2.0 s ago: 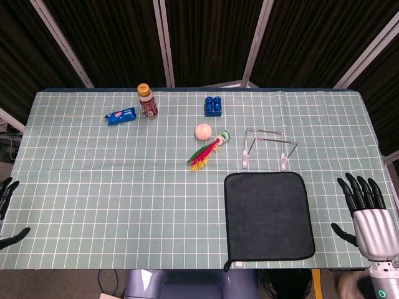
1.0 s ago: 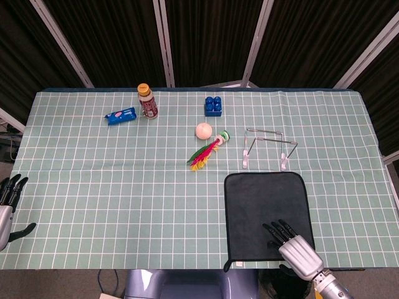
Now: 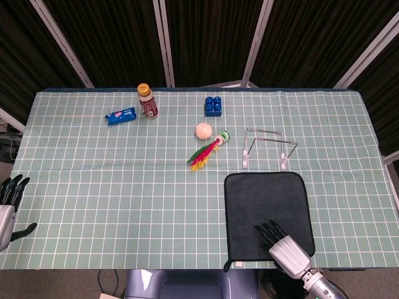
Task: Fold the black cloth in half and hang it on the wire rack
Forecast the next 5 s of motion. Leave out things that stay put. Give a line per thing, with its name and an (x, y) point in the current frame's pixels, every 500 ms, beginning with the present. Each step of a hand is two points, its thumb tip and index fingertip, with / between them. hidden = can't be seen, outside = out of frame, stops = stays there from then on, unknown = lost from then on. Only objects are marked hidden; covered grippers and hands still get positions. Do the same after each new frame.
black and blue cloth: (269, 217) (269, 217) (269, 216) (268, 214) (267, 208) (267, 199) (267, 196) stops
right robot hand: (272, 260)/(261, 245) (269, 255)/(261, 245) (269, 253)/(261, 243) (268, 249)/(261, 239) (264, 225)/(259, 214) (264, 197)/(260, 185) (263, 185)/(259, 174) (264, 179)/(261, 169) (263, 176)/(260, 166) (262, 175)/(259, 163) (261, 175)/(255, 159)

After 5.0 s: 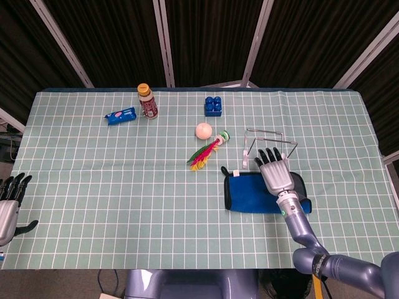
right robot hand: (261, 175)/(255, 159) (275, 201)/(265, 176) (281, 197)/(273, 179) (281, 194)/(274, 180) (283, 192)/(277, 179) (291, 183)/(288, 171) (297, 176)/(295, 167) (300, 171)/(292, 147) (265, 184)/(251, 163) (236, 189)/(222, 169) (229, 193)/(221, 183)

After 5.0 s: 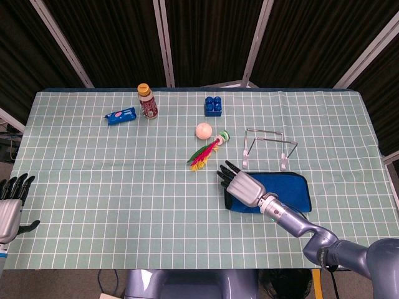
black and blue cloth: (267, 193) (267, 193) (267, 193) (267, 193) (267, 193) (267, 193) (269, 193) (269, 191) (265, 181) (266, 162) (272, 163)
left robot hand: (39, 221)/(34, 176) (39, 221)/(35, 176) (40, 221)/(35, 176) (40, 221)/(36, 177) (41, 221)/(37, 177) (41, 221)/(37, 177) (41, 221)/(37, 177) (41, 222)/(37, 178) (40, 223)/(34, 178) (37, 224)/(29, 178) (35, 223)/(26, 177)
right robot hand: (229, 193)/(221, 183) (228, 195)/(219, 186) (227, 195)/(219, 188) (227, 196)/(219, 188) (228, 196)/(221, 189) (231, 197)/(226, 190) (234, 196)/(229, 189) (237, 192)/(233, 184) (257, 176)/(255, 166) (282, 165)/(281, 154) (282, 160)/(279, 148)

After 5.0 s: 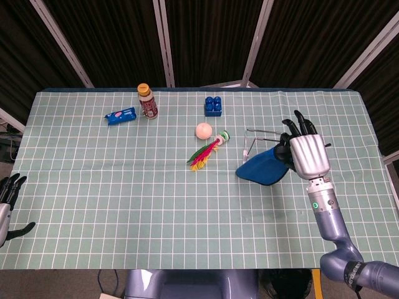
black and blue cloth: (272, 163) (266, 153) (268, 154) (279, 155) (277, 148) (278, 142) (278, 138) (276, 137) (273, 140) (274, 152) (274, 152)
right robot hand: (282, 160)/(279, 148) (280, 143)/(278, 133) (284, 142)/(282, 132) (291, 144)/(289, 134) (287, 134)/(285, 124) (287, 125)/(286, 115) (283, 116)/(283, 107) (276, 111)/(277, 102) (273, 111)/(275, 95) (280, 127)/(284, 84) (295, 153)/(299, 103)

